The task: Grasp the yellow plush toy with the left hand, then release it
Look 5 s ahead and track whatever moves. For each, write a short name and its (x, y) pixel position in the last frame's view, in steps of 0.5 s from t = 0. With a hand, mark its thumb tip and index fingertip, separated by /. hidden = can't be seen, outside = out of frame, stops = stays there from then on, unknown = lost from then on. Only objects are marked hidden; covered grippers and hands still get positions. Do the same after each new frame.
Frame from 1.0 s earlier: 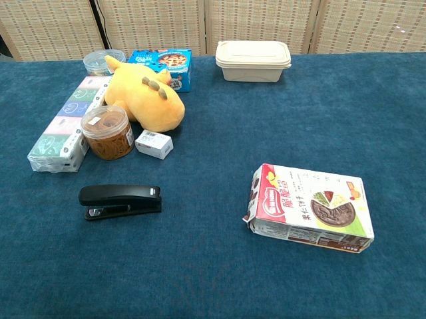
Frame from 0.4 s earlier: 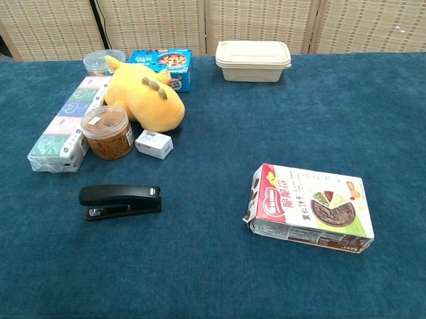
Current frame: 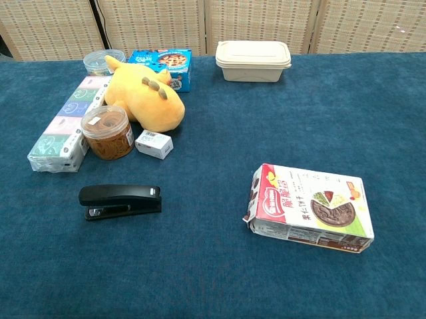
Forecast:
yellow plush toy: (144, 96) (144, 96) (144, 96) (144, 96) (156, 100) (164, 104) (153, 99) stops
left robot hand: outside (42, 55)/(53, 17) (122, 55)/(126, 22) (158, 83)/(156, 55) (184, 101)/(184, 70) (195, 113)/(202, 74) (177, 99)/(180, 64) (182, 88)/(188, 52) (193, 99)/(199, 64) (177, 86)/(177, 56) (195, 98)/(203, 62)

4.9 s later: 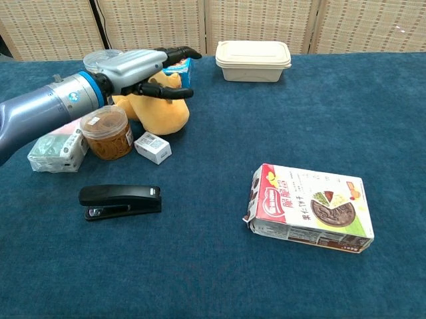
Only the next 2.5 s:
yellow plush toy: (152, 98) (151, 98) (143, 95) (150, 96) stops
left robot hand: (193, 93)/(201, 56) (202, 119)/(210, 83) (190, 104)/(191, 75) (181, 82)/(180, 56) (185, 63)/(192, 32) (145, 33)/(147, 5)

